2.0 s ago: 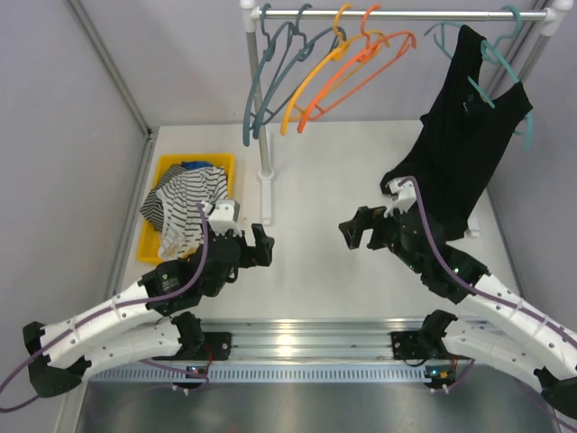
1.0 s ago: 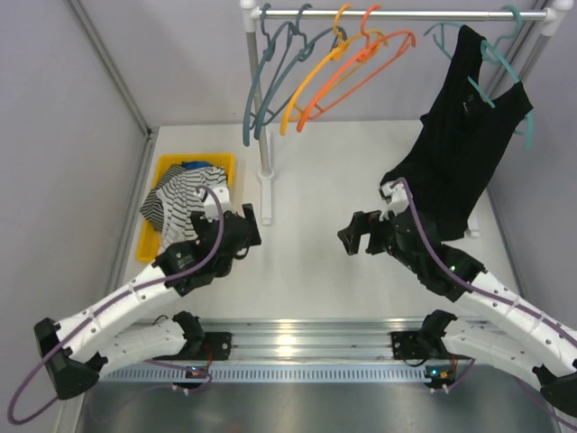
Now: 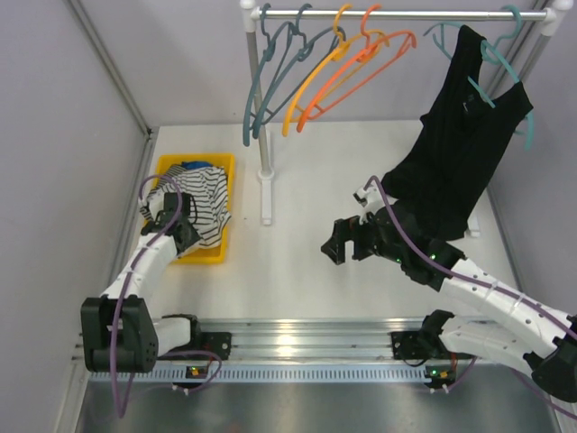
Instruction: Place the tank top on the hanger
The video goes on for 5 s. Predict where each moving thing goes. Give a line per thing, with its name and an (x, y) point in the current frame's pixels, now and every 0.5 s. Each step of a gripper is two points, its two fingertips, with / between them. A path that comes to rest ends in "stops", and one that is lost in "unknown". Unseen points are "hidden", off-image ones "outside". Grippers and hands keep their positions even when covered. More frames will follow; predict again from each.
white tank top with black stripes: (191, 207) (193, 208) (196, 209) (197, 211) (199, 213) (204, 214) (219, 217) (239, 221) (239, 218) (240, 218) (245, 219)
robot's left gripper: (174, 250)/(188, 241) (190, 226)/(190, 226) (198, 191)/(198, 191) (201, 179)/(201, 179) (206, 188)/(206, 188) (209, 196)/(210, 195) (212, 205)/(221, 200) (249, 250)/(260, 247) (260, 264)/(279, 260) (258, 267)/(278, 257) (264, 254)/(275, 249)
robot's right gripper: (322, 248)/(349, 237) (317, 246)/(342, 235) (286, 239)/(307, 228) (235, 242)/(255, 228) (202, 225)/(220, 213) (216, 219)/(216, 219) (258, 193)/(258, 193) (275, 191)/(276, 191) (281, 191)/(281, 191) (284, 193)/(284, 192) (289, 192)/(289, 192)

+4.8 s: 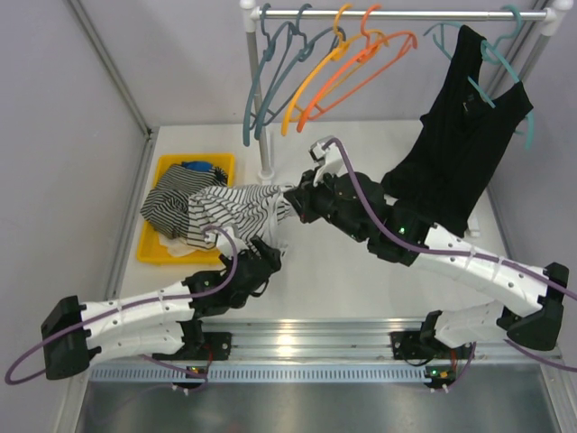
white tank top with black stripes: (241, 218) (252, 220) (306, 210) (343, 209) (341, 243) (338, 253) stops
robot's left gripper: (258, 260)/(277, 251) (274, 251)/(274, 251) (292, 217)/(292, 217) (301, 182)/(302, 182) (292, 223)/(295, 223) (274, 256)/(289, 252) (267, 247)/(286, 244) stops
robot's right gripper: (286, 192)/(287, 192) (302, 190)/(302, 190) (372, 158)/(372, 157) (402, 127)/(403, 127) (357, 211)/(358, 211) (354, 265)/(354, 265) (348, 254)/(362, 251) (355, 139)/(385, 139) (331, 76)/(363, 80) (326, 74)/(356, 78) (336, 81)/(358, 83)

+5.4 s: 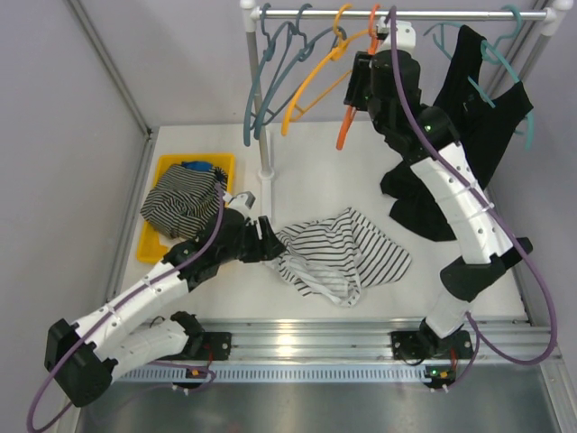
orange hanger: (367, 74) (367, 78) (369, 77) (372, 76) (383, 70) (394, 88) (394, 154) (379, 219) (375, 226) (372, 238) (365, 262)
yellow hanger: (330, 70) (338, 75) stops
blue-grey hanger: (297, 70) (297, 70) (300, 73) (304, 76) (306, 76) (307, 75) stops
blue-grey hanger: (268, 74) (268, 74) (268, 74) (268, 74) (269, 74) (272, 75) (274, 74) stops
robot's left gripper: (266, 249)/(284, 248) (267, 252)/(284, 250) (267, 252)/(285, 250) (267, 252)/(285, 250) (267, 252)/(285, 250) (267, 252)/(286, 250) (270, 266)/(282, 265) (275, 287)/(291, 287) (285, 273)/(293, 273) (282, 253)/(282, 253) (270, 250)/(270, 250)
robot's right gripper: (352, 83)/(369, 84) (363, 88)/(372, 87) (369, 91)/(372, 91) (377, 88)/(380, 88) (387, 80)/(391, 80) (396, 95)/(399, 95) (407, 175)/(410, 175) (397, 232)/(400, 231) (394, 236)/(396, 235) (393, 242)/(395, 241) (390, 275)/(391, 273)

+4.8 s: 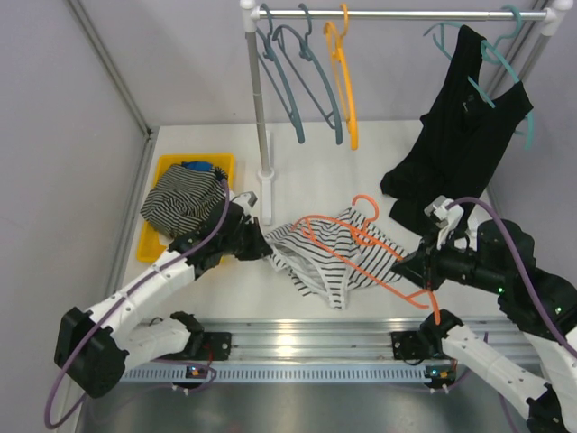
white tank top with black stripes: (335, 256) (334, 257) (333, 257) (331, 258) (330, 258) (329, 258) (327, 259) stops
orange hanger: (369, 254) (360, 266) (354, 272) (346, 277) (342, 269) (340, 262) (331, 263) (317, 265) (302, 267) stops
robot's left gripper: (271, 251)/(271, 251) (271, 252)/(271, 252) (272, 264)/(272, 264) (276, 255)/(276, 255) (279, 259)/(279, 259) (273, 258)/(273, 258) (271, 254)/(271, 255) (272, 253)/(274, 254) (256, 246)/(271, 249) (253, 238)/(270, 245) (279, 244)/(298, 253)
robot's right gripper: (393, 265)/(394, 263) (383, 283)/(384, 281) (378, 277)/(380, 275) (368, 287)/(369, 286) (355, 279)/(356, 277) (359, 268)/(360, 267) (349, 271)/(350, 269) (323, 275)/(324, 274) (319, 273)/(320, 272) stops

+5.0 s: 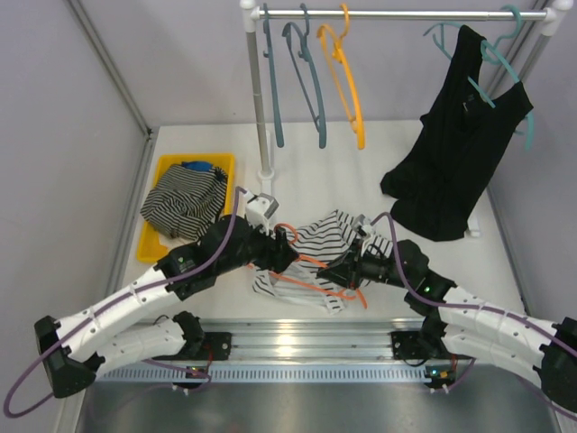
orange hanger: (298, 268) (298, 268) (295, 270) (292, 271) (290, 273) (290, 273) (282, 270) (278, 265) (280, 261) (281, 256) (282, 249)
robot's left gripper: (279, 244)/(298, 253) (284, 243)/(298, 248) (291, 247)/(291, 247) (287, 251)/(287, 251) (285, 252)/(286, 252) (284, 251)/(284, 251) (278, 249)/(278, 249) (264, 242)/(265, 242) (260, 238)/(261, 238) (269, 236)/(270, 236) (279, 226)/(279, 226)
robot's right gripper: (317, 272)/(318, 270) (317, 272)/(318, 270) (315, 273)/(316, 272) (331, 264)/(342, 258) (338, 285)/(344, 283) (332, 301)/(341, 298) (338, 300)/(338, 300) (347, 286)/(347, 286) (351, 287)/(351, 287) (341, 269)/(341, 269) (336, 257)/(336, 257)

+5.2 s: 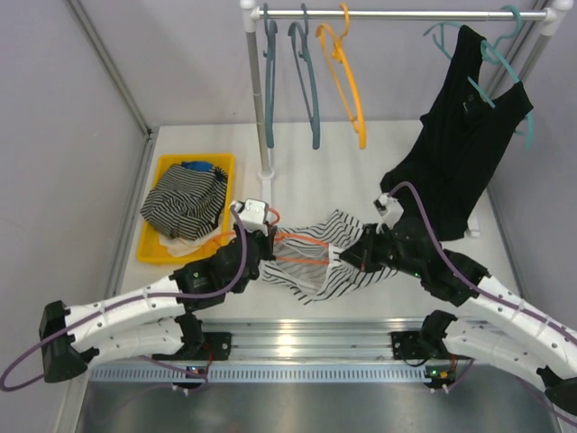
orange hanger: (283, 246) (285, 246) (290, 245) (299, 244) (304, 244) (307, 247) (306, 250) (306, 252) (308, 256) (313, 254) (316, 253)
robot's left gripper: (273, 226)/(273, 226) (271, 225)/(271, 226) (277, 225)/(277, 225) (292, 225)/(293, 226) (300, 223)/(300, 223) (300, 225)/(300, 225) (303, 229)/(303, 230) (303, 229)/(303, 229) (294, 221)/(310, 229) (272, 226)/(277, 228) (270, 244)/(283, 248)
robot's right gripper: (341, 254)/(342, 254) (343, 252)/(344, 252) (343, 252)/(343, 252) (343, 230)/(343, 230) (343, 226)/(350, 224) (350, 236)/(365, 222) (338, 258)/(348, 239) (333, 267)/(339, 256) (336, 266)/(337, 264) (341, 261)/(342, 259) (342, 261)/(343, 259)

